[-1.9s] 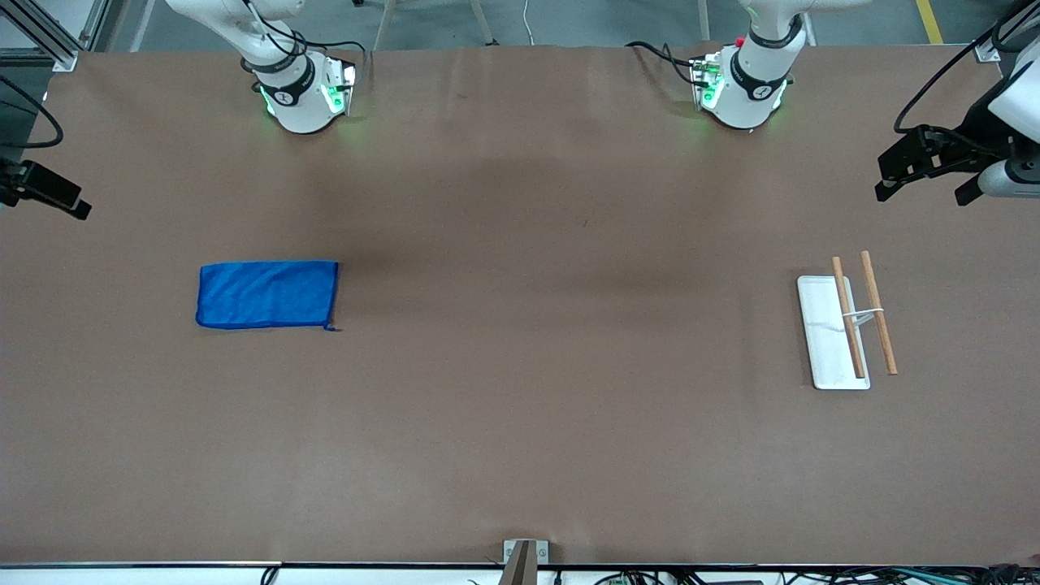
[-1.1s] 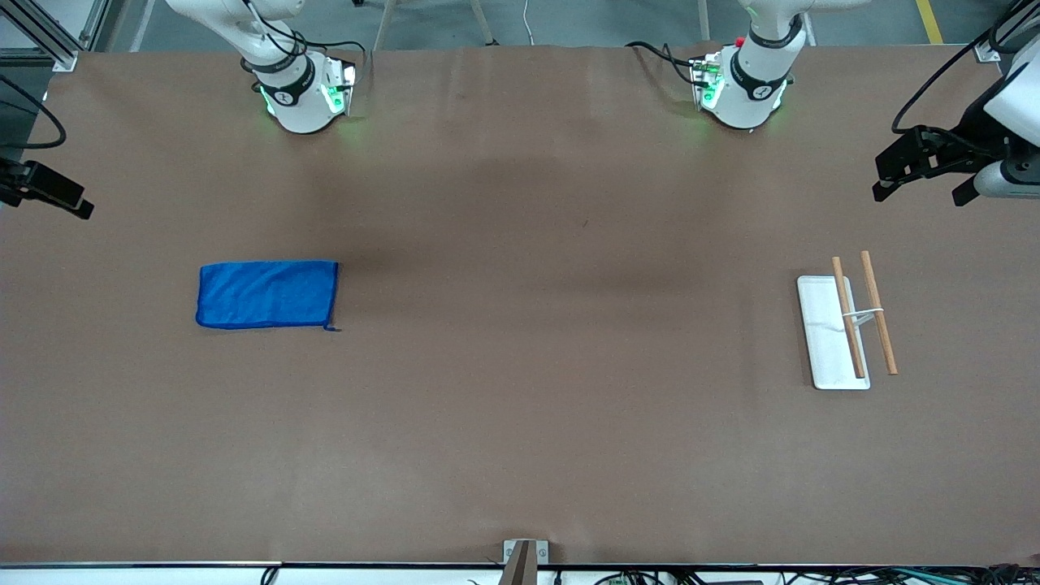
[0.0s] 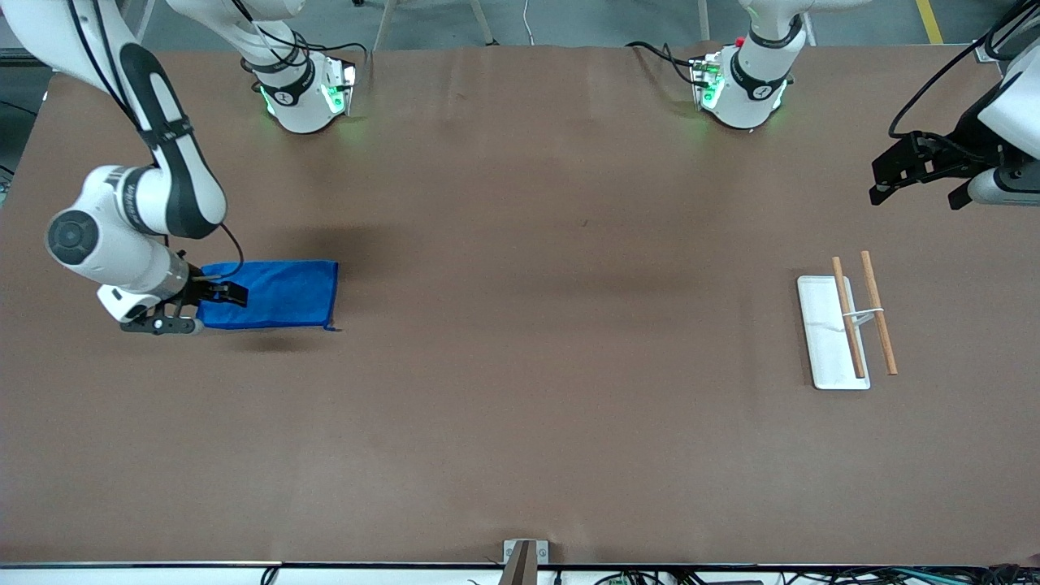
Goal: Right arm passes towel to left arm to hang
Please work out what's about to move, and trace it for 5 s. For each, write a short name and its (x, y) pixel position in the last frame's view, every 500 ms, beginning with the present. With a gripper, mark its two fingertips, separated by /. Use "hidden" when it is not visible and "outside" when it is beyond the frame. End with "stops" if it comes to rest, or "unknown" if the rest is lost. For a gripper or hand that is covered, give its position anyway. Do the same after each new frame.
blue towel: (268, 294) (268, 294) (268, 294) (268, 295) (269, 296) (272, 298) (296, 298) (450, 268) (568, 226) (597, 200) (626, 175)
robot's left gripper: (877, 200)/(950, 205) (876, 201)/(948, 205) (874, 201)/(947, 205) (874, 200)/(947, 205) (874, 200)/(947, 205) (874, 200)/(947, 205) (877, 200)/(950, 205) (868, 199)/(940, 206) (820, 190)/(881, 214) (750, 194)/(793, 223) (704, 182)/(733, 213)
robot's right gripper: (197, 301)/(241, 302) (218, 300)/(259, 299) (228, 293)/(268, 293) (234, 293)/(270, 293) (248, 296)/(258, 296) (237, 293)/(244, 293) (281, 293)/(287, 293) (441, 266)/(446, 265) (574, 209)/(578, 208) (627, 170)/(629, 168) (641, 171)/(640, 168)

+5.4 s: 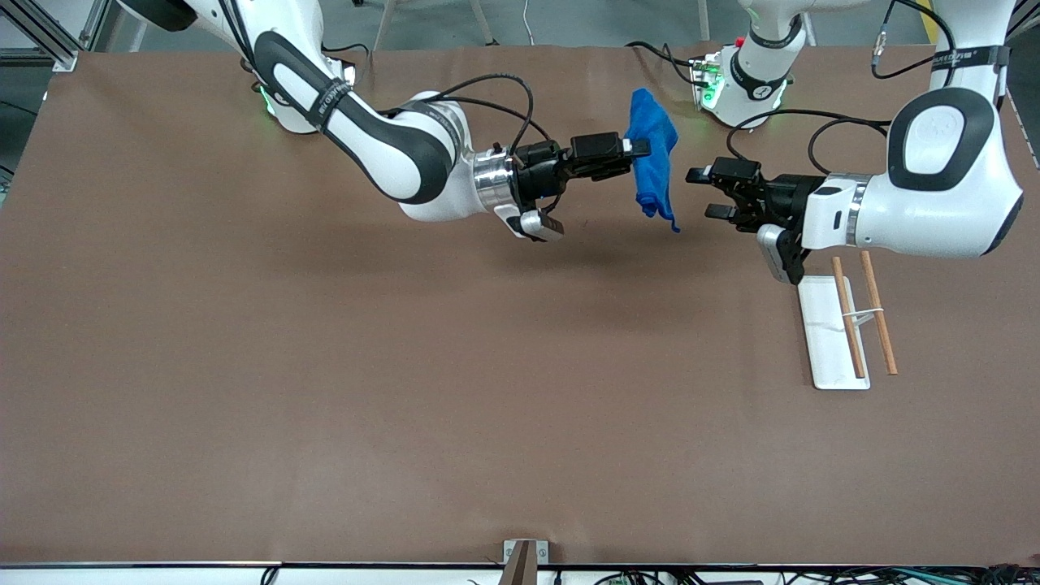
blue towel: (652, 153) (657, 148) (660, 143) (660, 139) (659, 140) (658, 155) (648, 194) (697, 187) (739, 250) (820, 287) (859, 297)
robot's left gripper: (690, 176)/(707, 209) (689, 164)/(688, 197) (681, 158)/(672, 188) (678, 143)/(665, 175) (670, 154)/(666, 162) (671, 159)/(670, 160) (674, 161)/(674, 162) (702, 174)/(701, 175) (779, 214)/(779, 214) (854, 258)/(854, 259) (904, 272)/(905, 273)
robot's right gripper: (659, 146)/(658, 143) (666, 137)/(665, 134) (667, 135)/(666, 132) (670, 132)/(668, 129) (670, 132)/(669, 129) (670, 134)/(668, 130) (620, 219)/(621, 202) (508, 315)/(524, 294) (400, 361)/(426, 343) (262, 382)/(301, 358) (180, 354)/(231, 343)

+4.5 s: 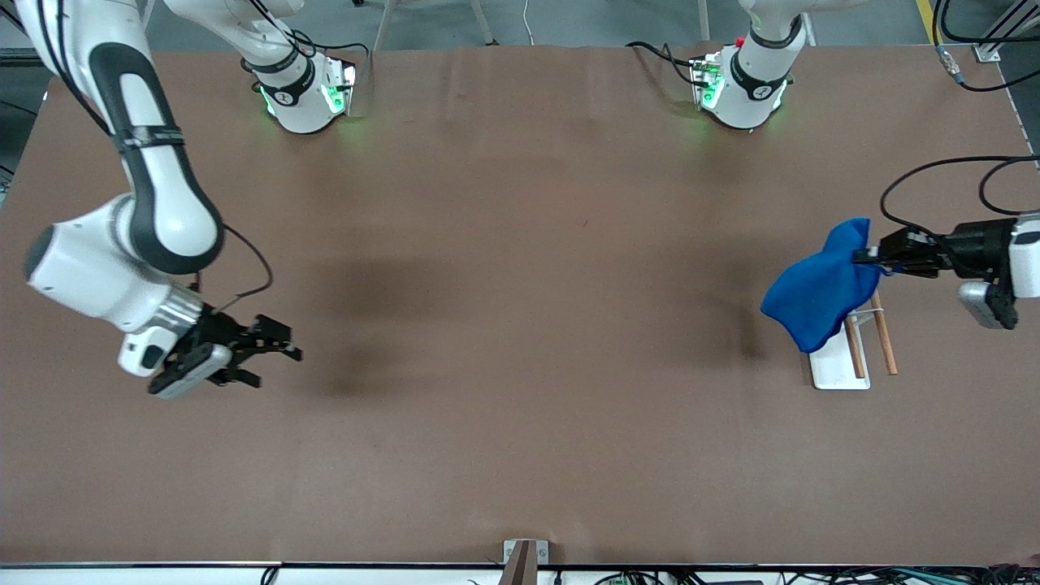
blue towel: (822, 288) (860, 297) (874, 302) (873, 307) (848, 310) stops
robot's left gripper: (856, 259)/(857, 259) (906, 272)/(906, 273) (942, 283)/(943, 283) (943, 301)/(949, 305) (974, 306)/(1008, 322) (994, 315)/outside (945, 276)/(1016, 288) (946, 201)/(1021, 210) (944, 179)/(1023, 186) (929, 173)/(1005, 181) (925, 176)/(1001, 185)
robot's right gripper: (259, 382)/(297, 357) (179, 353)/(231, 343) (106, 283)/(163, 283) (15, 212)/(77, 223) (6, 197)/(70, 208) (1, 198)/(68, 209) stops

